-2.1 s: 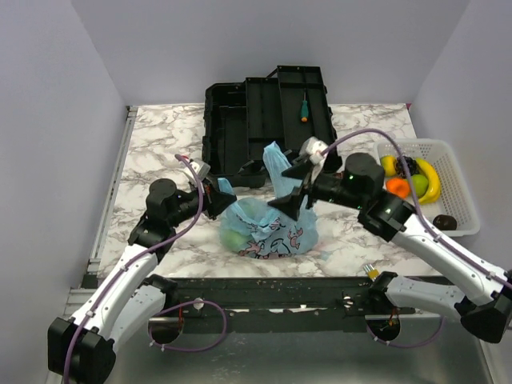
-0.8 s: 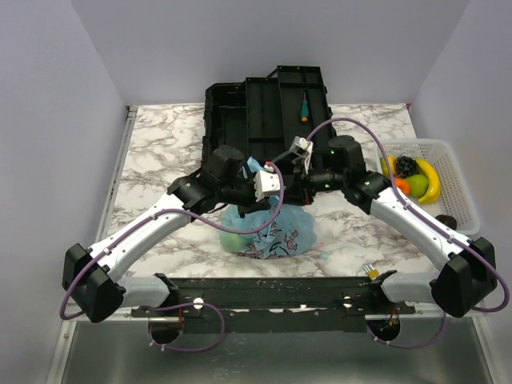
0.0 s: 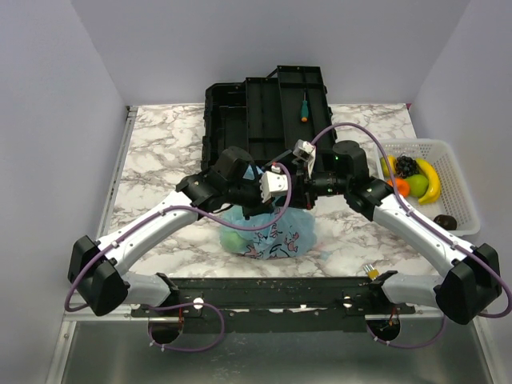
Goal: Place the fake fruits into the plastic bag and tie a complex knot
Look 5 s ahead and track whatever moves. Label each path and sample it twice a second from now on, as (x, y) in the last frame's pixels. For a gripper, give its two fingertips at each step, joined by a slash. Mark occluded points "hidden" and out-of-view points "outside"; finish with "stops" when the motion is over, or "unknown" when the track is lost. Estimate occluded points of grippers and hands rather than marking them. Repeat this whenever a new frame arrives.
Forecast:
light blue plastic bag with fruit: (268, 226) (269, 224) (269, 227) (269, 227) (268, 227) (267, 226) (270, 228) (270, 230) (271, 234) (274, 239) (274, 237)
robot's left gripper: (274, 210)/(274, 211) (262, 201)/(264, 210) (275, 201)/(275, 202) (275, 204)/(275, 206) (239, 162)/(246, 189) (251, 177)/(251, 181) (257, 237)/(257, 237) (265, 221)/(266, 221) (264, 224)/(264, 224) (275, 225)/(275, 225) (273, 224)/(273, 224)
robot's right gripper: (275, 203)/(275, 203) (276, 203)/(276, 203) (275, 206)/(276, 203) (276, 207)/(276, 207) (278, 209)/(278, 209) (279, 209)/(279, 209) (275, 202)/(275, 202) (277, 209)/(277, 209) (257, 217)/(257, 217) (258, 234)/(259, 229) (285, 211)/(294, 193)

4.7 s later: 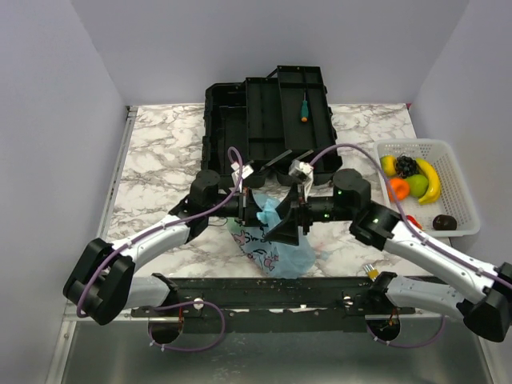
robot's left gripper: (274, 223)/(274, 223) (273, 224)/(273, 224) (271, 224)/(271, 224) (271, 226)/(271, 226) (272, 231)/(272, 231) (274, 226)/(274, 227) (275, 229)/(276, 229) (281, 227)/(282, 227) stops
robot's right gripper: (265, 236)/(268, 218) (295, 189)/(306, 177) (291, 225)/(298, 215) (259, 234)/(263, 224) (254, 232)/(258, 219) (279, 230)/(285, 216) (278, 230)/(282, 224) (262, 236)/(268, 227) (259, 232)/(264, 221) (290, 226)/(296, 218) (280, 222)/(281, 219)

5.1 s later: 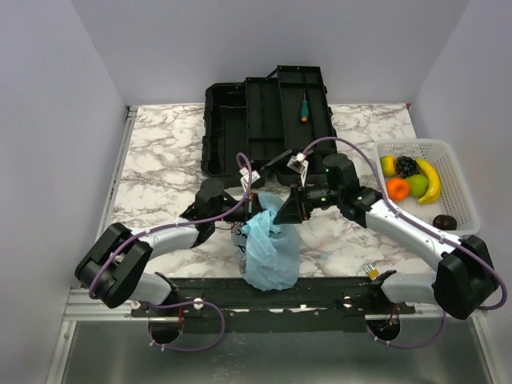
light blue plastic bag with fruit: (269, 242) (269, 242) (269, 242) (269, 242) (269, 241) (268, 239) (269, 239) (269, 239) (269, 236) stops
robot's left gripper: (282, 229)/(282, 229) (282, 229)/(282, 229) (282, 229)/(282, 229) (282, 229)/(282, 229) (273, 223)/(274, 225) (221, 196)/(230, 206) (237, 221)/(242, 242) (253, 218)/(258, 241) (238, 211)/(238, 212) (220, 211)/(220, 211) (209, 221)/(209, 221)
robot's right gripper: (273, 221)/(274, 219) (279, 215)/(282, 209) (287, 226)/(291, 218) (275, 227)/(276, 221) (277, 225)/(277, 225) (278, 225)/(278, 224) (279, 225)/(279, 225) (279, 225)/(279, 225) (283, 223)/(283, 222) (303, 209)/(303, 208) (315, 227)/(316, 225)

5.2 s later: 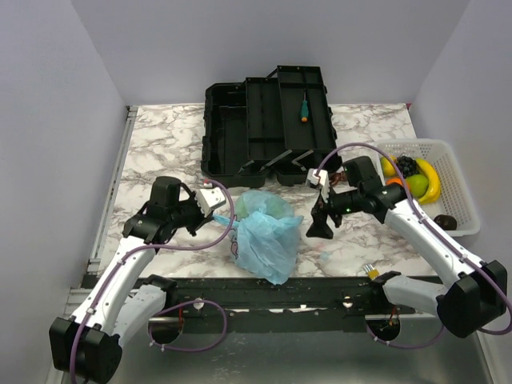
light blue plastic bag with fruit: (266, 234) (266, 234) (266, 234) (266, 234) (266, 233) (265, 230) (265, 227) (265, 227) (264, 224) (264, 216) (265, 211)
robot's left gripper: (213, 217)/(213, 217) (219, 213)/(219, 214) (221, 211)/(221, 212) (221, 209)/(221, 210) (209, 200)/(210, 200) (210, 211)/(210, 211) (207, 200)/(207, 200) (204, 200)/(205, 201) (205, 215)/(205, 215) (203, 203)/(203, 204) (207, 171)/(207, 171)
robot's right gripper: (306, 234)/(311, 213) (301, 228)/(299, 204) (292, 222)/(289, 211) (293, 220)/(293, 219) (311, 223)/(311, 222) (317, 236)/(317, 235) (319, 227)/(319, 226) (318, 225)/(318, 225) (316, 218)/(316, 218) (315, 206)/(315, 206) (319, 190)/(319, 190)

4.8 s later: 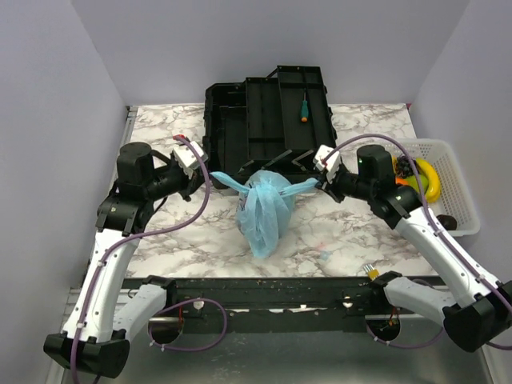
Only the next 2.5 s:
light blue plastic bag with fruit: (265, 208) (266, 215) (266, 222) stops
robot's left gripper: (212, 173)/(212, 174) (201, 187)/(202, 188) (202, 202)/(203, 204) (185, 171)/(205, 192) (161, 149)/(188, 160) (135, 160)/(164, 161)
robot's right gripper: (316, 184)/(316, 184) (323, 207)/(324, 207) (319, 213)/(319, 211) (314, 201)/(329, 176) (345, 140)/(367, 136) (367, 141)/(390, 141)

